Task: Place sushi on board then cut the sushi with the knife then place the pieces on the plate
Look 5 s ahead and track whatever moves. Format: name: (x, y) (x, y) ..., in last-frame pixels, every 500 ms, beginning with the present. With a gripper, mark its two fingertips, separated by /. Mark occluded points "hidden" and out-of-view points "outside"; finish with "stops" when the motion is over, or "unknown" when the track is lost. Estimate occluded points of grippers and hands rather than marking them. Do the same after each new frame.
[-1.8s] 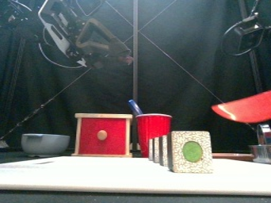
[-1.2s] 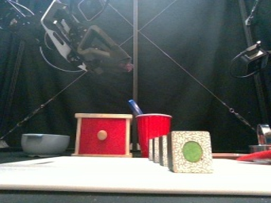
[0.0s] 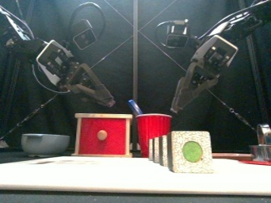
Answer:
sushi piece with red centre: (161, 150) (161, 150) (162, 150) (175, 129) (189, 131) (196, 144) (198, 150) stops
sushi piece with green centre: (166, 150) (166, 150) (166, 150) (166, 150) (166, 150) (166, 150) (166, 150) (168, 148) (172, 145) (175, 141) (202, 130)
robot's left gripper: (116, 101)/(111, 95) (112, 106)/(107, 100) stops
robot's right gripper: (178, 99)/(172, 106) (159, 118)/(156, 122) (157, 139)/(156, 140) (167, 120)/(167, 122) (191, 120)/(193, 121) (191, 140)/(197, 141) (177, 114)/(179, 118) (170, 107)/(166, 114) (165, 131)/(161, 134) (169, 138)/(167, 140) (200, 119)/(202, 121)

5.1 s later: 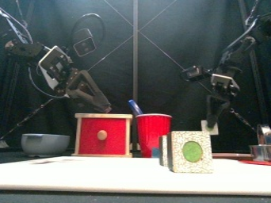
sushi piece with green centre: (210, 128) (216, 149) stops
sushi piece with red centre: (176, 150) (176, 150) (176, 150) (176, 150) (176, 150) (179, 147) (202, 132) (226, 134) (233, 146) (237, 150) (237, 150)
robot's right gripper: (206, 122)/(209, 124) (211, 147)/(217, 147) (193, 122)/(196, 126) (179, 105)/(173, 114) (171, 118)/(164, 127) (173, 140)/(168, 143) (198, 124)/(196, 126) (223, 132)/(226, 132) (227, 143)/(232, 142) (209, 119)/(213, 123) (205, 81)/(192, 100)

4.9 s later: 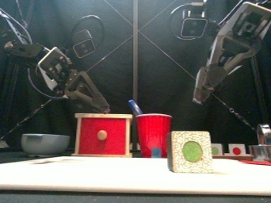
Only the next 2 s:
sushi piece with green centre: (190, 152) (190, 152) (187, 150) (197, 146) (207, 141)
robot's right gripper: (204, 79)/(193, 97) (200, 107)/(182, 124) (190, 134)/(178, 141) (180, 125)/(178, 128) (201, 126)/(204, 126)

